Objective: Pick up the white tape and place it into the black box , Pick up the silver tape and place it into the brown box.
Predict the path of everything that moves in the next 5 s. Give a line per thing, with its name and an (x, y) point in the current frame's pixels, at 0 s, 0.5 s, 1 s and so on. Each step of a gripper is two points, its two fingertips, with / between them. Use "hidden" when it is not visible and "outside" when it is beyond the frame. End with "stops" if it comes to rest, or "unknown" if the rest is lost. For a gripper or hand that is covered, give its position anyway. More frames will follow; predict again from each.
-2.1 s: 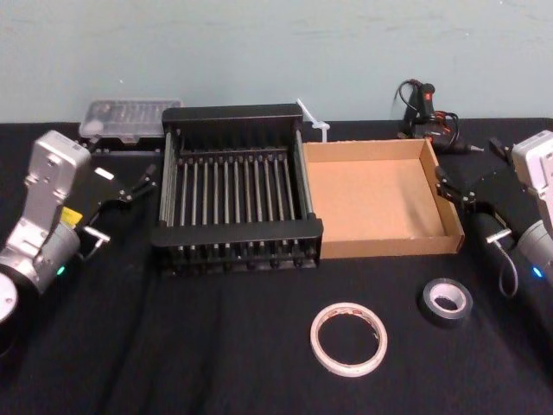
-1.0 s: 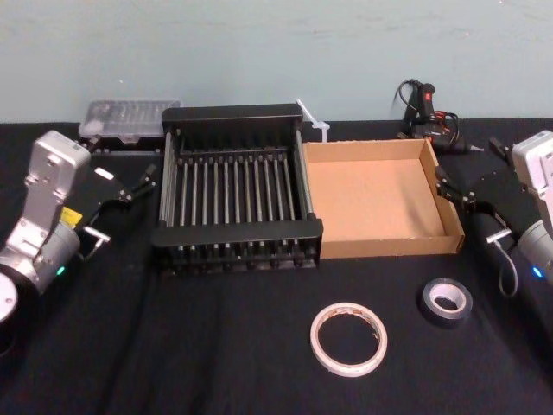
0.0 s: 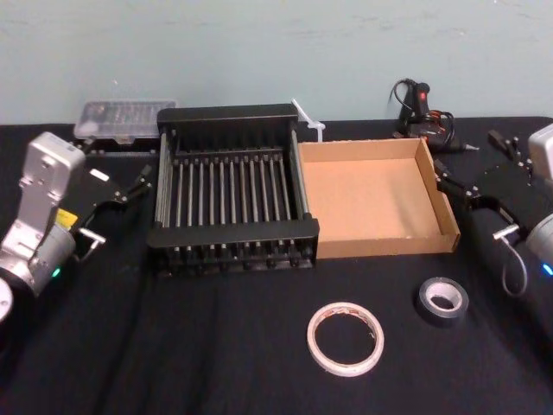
robot's right gripper: (445, 163)/(497, 139) (463, 174)/(515, 151) (469, 215)/(519, 190) (455, 260)/(499, 235) (450, 283)/(493, 261) (447, 294)/(489, 271) (444, 293)/(487, 271) (445, 297)/(487, 275) (442, 297)/(484, 275) stops

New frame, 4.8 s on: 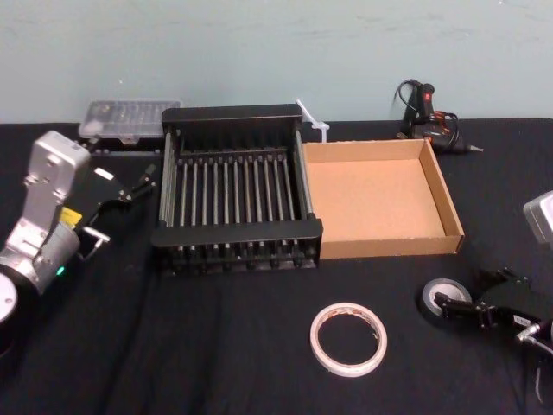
silver tape roll: (446, 303) (446, 303) (448, 302) (448, 297) (445, 285) (441, 265) (432, 221) (424, 200) (415, 194) (414, 204) (413, 215)
robot's right gripper: (440, 298)/(482, 276) (441, 297)/(481, 277) (450, 293)/(472, 281) (460, 289)/(467, 285) (458, 287)/(465, 284) (454, 251)/(462, 247) (449, 206)/(457, 202) (439, 187)/(447, 184) (431, 182)/(439, 179) (427, 183)/(441, 177) (417, 186)/(451, 174)

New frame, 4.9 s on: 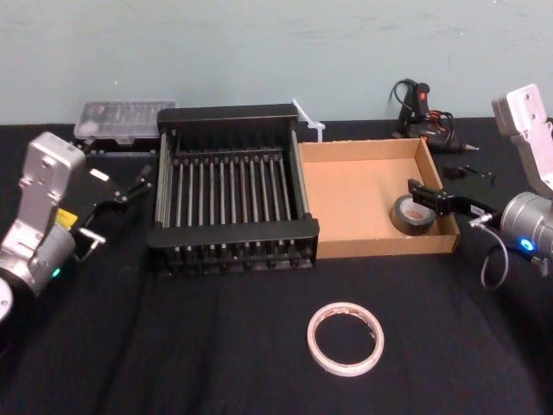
robot's right gripper: (419, 186)/(449, 174) (412, 188)/(456, 172) (412, 201)/(454, 181) (400, 245)/(438, 218) (375, 290)/(408, 254) (366, 315)/(395, 276) (358, 320)/(387, 281) (350, 329)/(377, 289) (346, 335)/(372, 294) (344, 340)/(369, 300) (343, 342)/(369, 301)

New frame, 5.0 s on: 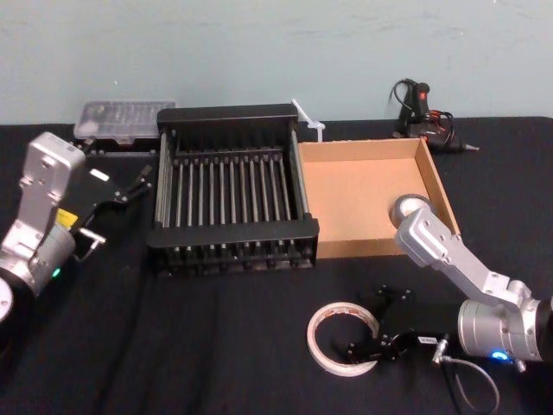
white tape roll: (346, 339) (346, 339) (346, 339) (345, 345) (344, 352) (345, 349) (348, 333) (373, 265) (385, 214) (361, 190) (325, 179)
robot's right gripper: (343, 342)/(369, 301) (343, 342)/(368, 302) (343, 341)/(368, 303) (348, 332)/(362, 311) (357, 324)/(360, 319) (357, 324)/(360, 319) (362, 304)/(365, 300) (389, 240)/(393, 236) (403, 192)/(407, 189) (379, 168)/(383, 165) (343, 155)/(347, 152)

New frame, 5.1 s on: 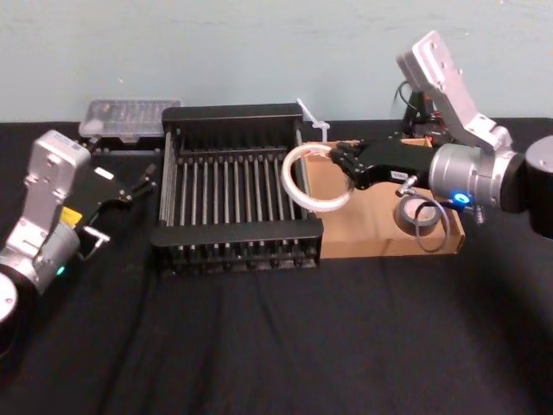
white tape roll: (318, 177) (294, 175) (283, 173) (259, 207) stops
robot's right gripper: (336, 154)/(340, 151) (309, 151)/(313, 148) (300, 148)/(303, 145) (295, 150)/(306, 142) (286, 158)/(312, 135) (301, 144)/(339, 113) (376, 128)/(425, 98) (412, 163)/(463, 136) (416, 168)/(467, 143) stops

